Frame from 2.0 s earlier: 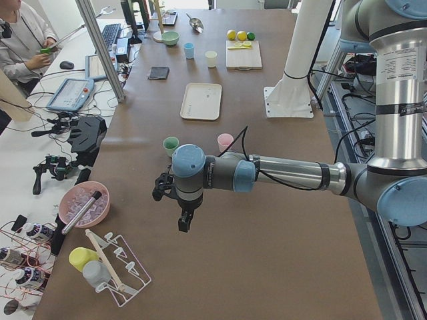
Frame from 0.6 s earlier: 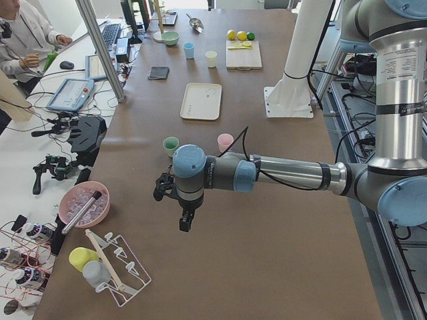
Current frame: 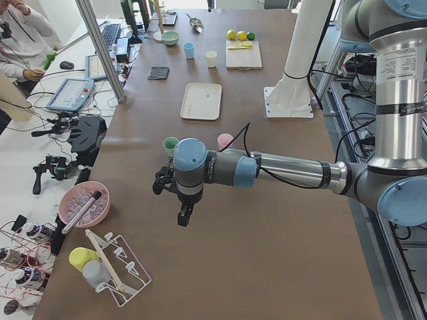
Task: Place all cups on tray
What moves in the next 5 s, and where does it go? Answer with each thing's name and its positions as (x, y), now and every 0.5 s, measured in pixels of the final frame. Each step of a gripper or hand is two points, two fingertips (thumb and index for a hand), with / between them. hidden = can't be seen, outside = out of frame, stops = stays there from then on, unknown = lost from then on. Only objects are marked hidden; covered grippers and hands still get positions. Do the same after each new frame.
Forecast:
pink cup: (225, 143) (225, 143) (225, 143) (225, 143) (225, 143) (225, 143) (225, 143) (225, 143) (225, 143) (225, 143) (219, 127)
pale yellow cup: (211, 59) (211, 59) (211, 59) (211, 59) (211, 59) (210, 59) (209, 60) (206, 66) (205, 71) (205, 77) hidden
hand on the left: (42, 71)/(44, 74) (41, 72)/(43, 74) (38, 72)/(40, 75) (35, 72)/(36, 75) (31, 71)/(33, 74) (30, 71)/(31, 74) stops
hand on the right: (15, 6)/(11, 2) (8, 6)/(4, 2) (4, 7)/(1, 3) (3, 8)/(0, 3) (1, 9)/(0, 4) outside outside outside outside (1, 10)/(0, 6) (2, 12)/(0, 7)
robot's left gripper: (186, 222)/(194, 200) (183, 219)/(191, 196) (179, 204)/(185, 183) (187, 173)/(189, 154) (192, 157)/(193, 140) (197, 152)/(197, 136) (210, 149)/(210, 134) (221, 150)/(222, 136) (226, 151)/(227, 138) (223, 153)/(224, 141) (220, 140)/(220, 139)
robot's right gripper: (212, 16)/(211, 10) (211, 20)/(210, 15) (208, 34)/(208, 30) (208, 44)/(209, 40) (211, 54)/(212, 50) (215, 60)/(215, 57) (211, 61)/(211, 61) (209, 66)/(209, 66) (210, 69)/(210, 69) (208, 77)/(208, 77) (210, 81)/(210, 81)

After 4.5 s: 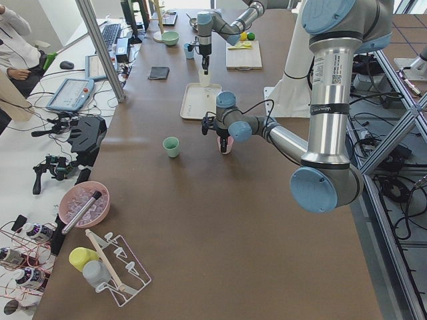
pink cup: (225, 143) (218, 126) (211, 109) (204, 106) (198, 104) (199, 105) (200, 106) (200, 107) (200, 107) hidden hidden
green cup: (171, 147) (171, 147) (171, 147) (171, 147) (171, 147) (171, 147) (171, 147) (171, 147) (171, 147) (172, 143) (172, 137)
blue cup: (189, 51) (189, 51) (189, 51) (189, 51) (189, 51) (189, 51) (189, 51) (188, 53) (187, 62) (189, 71) (193, 80)
robot's left gripper: (223, 153)/(224, 142) (219, 138)/(219, 138) (210, 113)/(210, 113) (202, 107)/(202, 106) (197, 109)/(197, 108) (191, 113)/(191, 104) (178, 120)/(180, 108) (169, 128)/(172, 116) (164, 147)/(170, 134) (165, 157)/(171, 146) (168, 153)/(170, 148)
robot's right gripper: (208, 77)/(208, 77) (210, 82)/(210, 81) (210, 82)/(211, 82) (205, 74)/(206, 71) (191, 58)/(193, 52) (185, 47)/(186, 42) (190, 50)/(191, 44) (193, 53)/(193, 50) (190, 62)/(190, 62) (192, 73)/(193, 73) (198, 81)/(198, 80)

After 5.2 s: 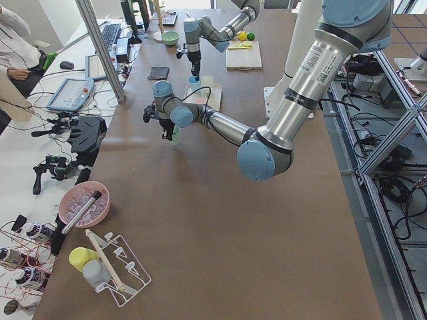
green cup: (172, 135) (180, 116) (185, 101) (187, 97) stops
hand on the left: (29, 71)/(29, 74) (29, 71)/(29, 74) (29, 71)/(29, 74) (29, 71)/(29, 74) (29, 71)/(29, 74) (29, 71)/(29, 74) (29, 71)/(29, 74) (27, 70)/(28, 73) (26, 68)/(28, 72) (32, 70)/(34, 73) (40, 71)/(42, 74)
hand on the right: outside outside outside outside outside outside (1, 9)/(0, 2) (13, 16)/(14, 14) (27, 26)/(32, 29) (45, 36)/(50, 38) (61, 46)/(66, 45)
robot's left gripper: (171, 141)/(171, 140) (175, 118)/(175, 118) (185, 105)/(185, 104) (187, 102)/(187, 101) (187, 101)/(188, 100) (183, 99)/(184, 87) (172, 108)/(176, 95) (163, 147)/(173, 133) (175, 187)/(186, 170) (180, 191)/(191, 173) (182, 191)/(191, 172)
robot's right gripper: (199, 83)/(200, 82) (194, 77)/(197, 72) (192, 67)/(196, 62) (192, 65)/(195, 60) (191, 63)/(195, 58) (186, 51)/(189, 48) (185, 31)/(187, 27) (194, 12)/(194, 7) (202, 8)/(202, 3) stops

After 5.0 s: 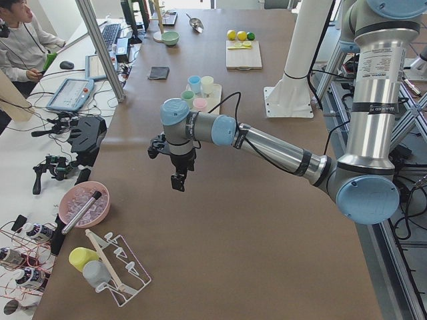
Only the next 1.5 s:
hand on the left: (39, 71)/(42, 75) (43, 67)/(46, 70) (46, 63)/(49, 66) (49, 60)/(52, 63)
hand on the right: (61, 46)/(66, 45) (59, 48)/(63, 48) (57, 51)/(60, 51) (55, 53)/(58, 54)

